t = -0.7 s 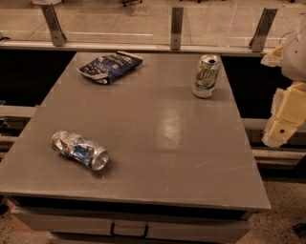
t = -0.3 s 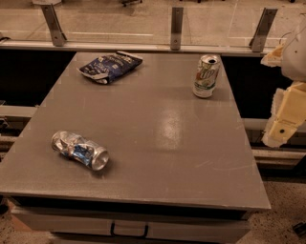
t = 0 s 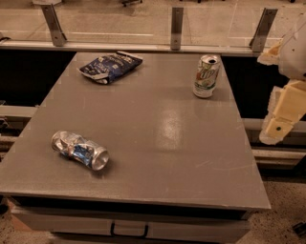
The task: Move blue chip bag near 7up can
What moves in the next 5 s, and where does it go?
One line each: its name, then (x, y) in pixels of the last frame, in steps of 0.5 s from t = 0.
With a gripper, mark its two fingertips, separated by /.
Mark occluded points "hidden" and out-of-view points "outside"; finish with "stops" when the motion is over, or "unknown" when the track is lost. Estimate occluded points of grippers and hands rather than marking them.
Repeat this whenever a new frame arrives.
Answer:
robot gripper with yellow fingers: (268, 140)/(260, 60) (216, 126)/(205, 53) (179, 118)/(166, 47) (152, 112)/(142, 43) (132, 105)/(127, 43) (112, 98)/(113, 43) (101, 92)/(106, 47) (96, 88)/(105, 53) (99, 87)/(106, 57) (101, 77)/(104, 64) (99, 64)/(101, 58)

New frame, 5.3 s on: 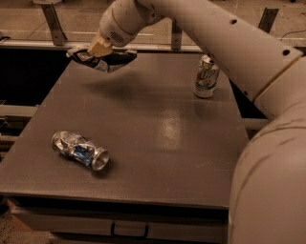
blue chip bag: (102, 59) (103, 63) (116, 71) (141, 79) (165, 88) (180, 94) (194, 101) (204, 104) (211, 105) (210, 110) (209, 115)
7up can: (207, 76) (207, 76) (207, 76) (207, 76) (207, 76) (213, 77) (217, 77) (215, 78) hidden (215, 78) (215, 78)
robot gripper with yellow fingers: (91, 53)/(94, 49) (93, 57)/(96, 52) (105, 66)/(107, 61) (128, 74)/(130, 68) (151, 83)/(153, 76) (164, 89)/(166, 82) (177, 95)/(179, 88) (188, 99)/(189, 92) (196, 101)/(197, 94) (194, 110)/(198, 96) (187, 128)/(201, 92)

